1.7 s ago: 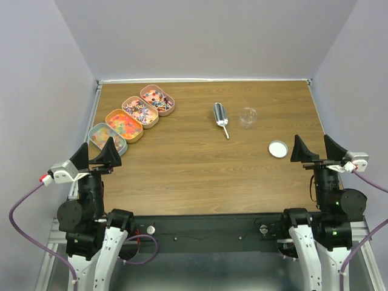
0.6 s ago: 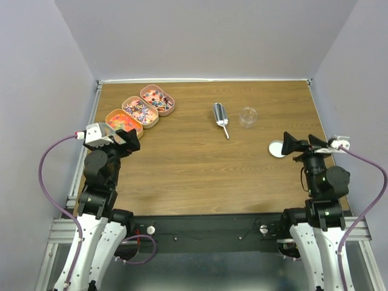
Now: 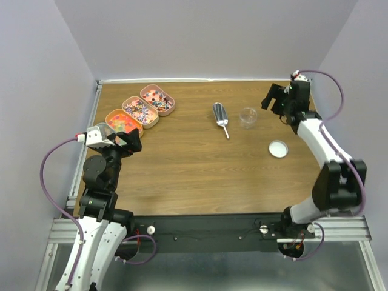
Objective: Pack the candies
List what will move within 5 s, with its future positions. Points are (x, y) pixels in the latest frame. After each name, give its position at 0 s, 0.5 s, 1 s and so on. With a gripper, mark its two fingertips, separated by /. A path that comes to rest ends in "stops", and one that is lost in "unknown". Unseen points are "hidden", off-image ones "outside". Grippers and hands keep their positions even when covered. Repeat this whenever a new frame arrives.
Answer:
clear plastic jar: (248, 117) (248, 117) (247, 117) (244, 127) (238, 146) (240, 151) (242, 151) stops
robot's left gripper: (115, 132)/(136, 128) (115, 132)/(136, 128) (115, 132)/(136, 128) (115, 132)/(136, 128) (115, 132)/(136, 128) (115, 132)/(136, 128) (115, 132)/(136, 128) (118, 132)/(139, 128) (122, 131)/(141, 124) (88, 152)/(101, 140) (92, 157)/(101, 149)
robot's right gripper: (263, 102)/(279, 107) (255, 117)/(265, 119) (254, 117)/(258, 117) (253, 125)/(253, 125) (250, 146)/(250, 146) (252, 147)/(252, 147) (249, 149)/(256, 149) (244, 136)/(264, 135) (242, 140)/(262, 137) (238, 145)/(256, 141) (239, 148)/(256, 143)

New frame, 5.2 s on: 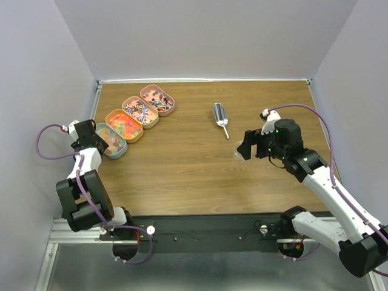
grey-blue candy tray: (110, 141) (110, 141) (109, 143) (118, 137) (160, 144) (202, 160) (213, 161) stops
robot's left gripper: (91, 154)/(100, 146) (95, 152)/(100, 147) (99, 150)/(99, 150) (100, 145)/(100, 145) (160, 133)/(160, 133) (193, 154)/(193, 154) (206, 153)/(206, 153) (197, 141)/(208, 156) (154, 120)/(176, 124) (148, 126)/(169, 127) (150, 126)/(171, 128)
robot's right gripper: (239, 148)/(256, 143) (238, 149)/(256, 144) (238, 149)/(256, 143) (237, 148)/(254, 143) (237, 148)/(254, 143) (238, 151)/(255, 146) (238, 152)/(255, 147) (235, 146)/(253, 142) (230, 122)/(241, 120) (222, 113)/(230, 111) (224, 113)/(224, 113)

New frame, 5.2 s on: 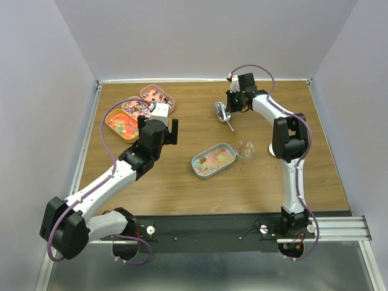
metal scoop: (224, 115) (229, 107) (228, 114) (227, 120) (227, 121) (227, 122) (226, 124) (223, 122) (221, 123) (226, 133) (226, 134)
robot's left gripper: (151, 126)/(172, 129) (166, 127)/(187, 132) (207, 132)/(224, 142) (215, 134)/(230, 143) (222, 135)/(233, 141) (223, 139)/(227, 140) (221, 139)/(222, 140) (216, 139)/(218, 140) (208, 135)/(209, 136) (210, 142)/(211, 144) (210, 142)/(211, 144)
robot's right gripper: (226, 111)/(226, 111) (233, 105)/(233, 105) (233, 117)/(233, 117) (237, 118)/(237, 118) (236, 121)/(236, 121) (236, 122)/(236, 122) (235, 124)/(235, 124) (237, 116)/(244, 119) (245, 116)/(250, 118) (238, 119)/(242, 122) (238, 126)/(242, 128)

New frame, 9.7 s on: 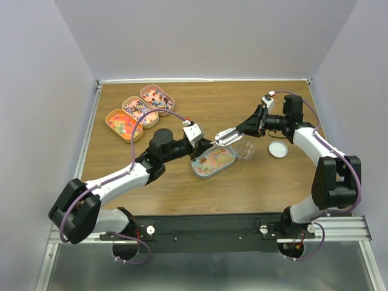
grey-blue candy tray: (213, 161) (213, 161) (213, 161) (213, 157) (214, 145) (220, 138) (223, 136) stops
metal scoop: (226, 138) (213, 135) (200, 132) (191, 129) (193, 132) (199, 139) (200, 140) (201, 141) (202, 140) (204, 138) (206, 137)
robot's left gripper: (212, 142)/(213, 143) (196, 142)/(197, 143) (185, 139)/(186, 140) (180, 136)/(181, 137) (183, 137)/(183, 138) (190, 143)/(190, 144) (190, 143)/(191, 144) (191, 144)/(192, 145) (193, 142)/(194, 143) (196, 138)/(197, 139) (200, 137)/(200, 138)
robot's right gripper: (237, 128)/(238, 131) (240, 124)/(246, 127) (222, 140)/(229, 139) (225, 148)/(229, 147) (232, 133)/(232, 133) (233, 124)/(235, 122) (238, 124)/(246, 119) (238, 129)/(242, 127) (241, 129)/(241, 129) stops

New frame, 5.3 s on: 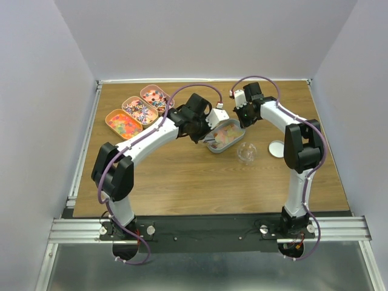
metal scoop: (207, 138) (209, 137) (213, 138) (218, 137) (222, 136) (223, 135) (225, 134) (225, 133) (223, 132) (221, 131) (220, 130)
robot's left gripper: (203, 137)/(203, 138) (205, 137)/(205, 138) (207, 137)/(208, 138) (211, 137)/(211, 138) (215, 138)/(215, 139) (216, 139)/(217, 139) (216, 140)/(217, 141) (216, 140)/(217, 141) (213, 139)/(214, 140) (211, 139)/(212, 140) (209, 138)/(210, 139)

